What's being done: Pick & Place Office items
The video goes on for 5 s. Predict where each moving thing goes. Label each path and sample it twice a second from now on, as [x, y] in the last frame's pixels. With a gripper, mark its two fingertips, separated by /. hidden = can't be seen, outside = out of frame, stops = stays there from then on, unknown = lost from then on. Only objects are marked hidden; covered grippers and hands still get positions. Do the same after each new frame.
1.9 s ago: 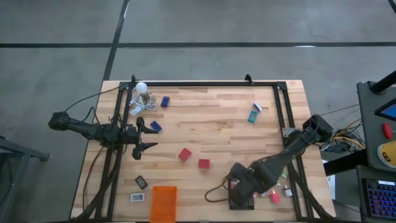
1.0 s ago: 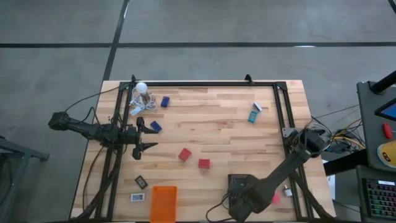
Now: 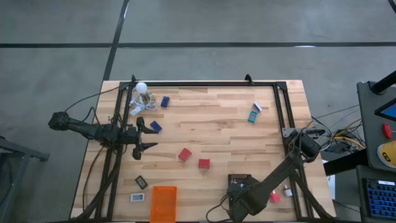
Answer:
robot's right gripper: [239, 203]/[243, 196] [238, 203]/[243, 195] [235, 201]/[239, 192] [222, 175]/[227, 166] [208, 164]/[212, 155] [203, 167]/[206, 158] stops

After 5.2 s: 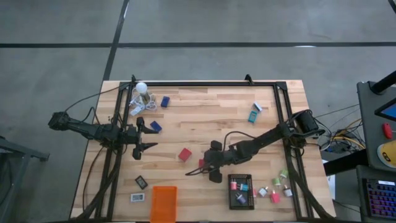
red box: [204, 164] [204, 163] [204, 163] [204, 163] [204, 163] [204, 162] [206, 162] [212, 163] [223, 167] [231, 178] [236, 182]
robot's right gripper: [203, 169]/[203, 159] [202, 168]/[203, 158] [203, 168]/[203, 157] [204, 169]/[205, 158] [204, 169]/[205, 159] [204, 168]/[205, 159] [205, 167]/[206, 158] [209, 166]/[212, 159] [221, 174]/[225, 168] [228, 183]/[234, 177] [235, 190]/[243, 186]

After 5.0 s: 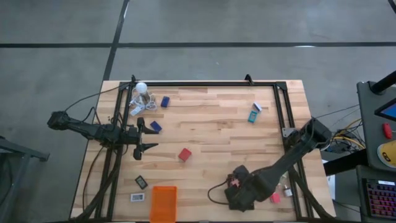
robot's right gripper: [235, 190]/[243, 186] [236, 188]/[245, 185] [235, 187]/[245, 185] [234, 187]/[246, 185] [236, 187]/[247, 183] [230, 176]/[239, 170] [221, 162]/[227, 153] [207, 154]/[211, 143] [193, 154]/[193, 141] [190, 154]/[186, 143] [187, 155]/[182, 145]

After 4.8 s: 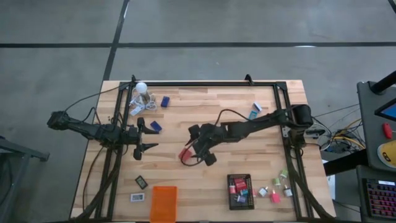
red box: [185, 155] [185, 155] [185, 155] [185, 155] [184, 154] [183, 154] [183, 154] [183, 154] [183, 147] [197, 146] [211, 157]
robot's right gripper: [190, 156]/[185, 145] [186, 156]/[180, 147] [184, 158]/[178, 149] [185, 158]/[180, 150] [186, 158]/[180, 150] [185, 158]/[180, 149] [185, 158]/[180, 149] [185, 157]/[181, 150] [184, 151]/[182, 143] [198, 149]/[200, 140] [214, 164]/[219, 156]

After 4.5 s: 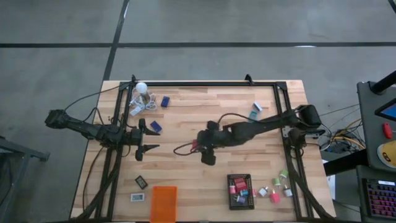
red box: [197, 146] [211, 157] [225, 168] [237, 177] stops
robot's right gripper: [198, 149]/[200, 140] [214, 164]/[219, 156] [224, 174]/[231, 168] [233, 186]/[241, 182] [234, 187]/[242, 184] [234, 182]/[243, 179] [234, 184]/[242, 182] [233, 183]/[243, 180] [233, 183]/[243, 180] [235, 181]/[245, 177] [244, 188]/[254, 182]

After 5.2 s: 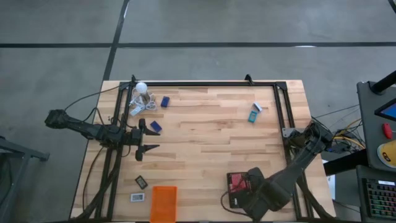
robot's right gripper: [247, 193]/[258, 189] [252, 199]/[266, 197] [258, 200]/[262, 188] [257, 196]/[264, 188] [261, 200]/[269, 194] [261, 197]/[269, 190] [260, 196]/[267, 190] [259, 197]/[266, 191] [259, 197]/[265, 192] stops

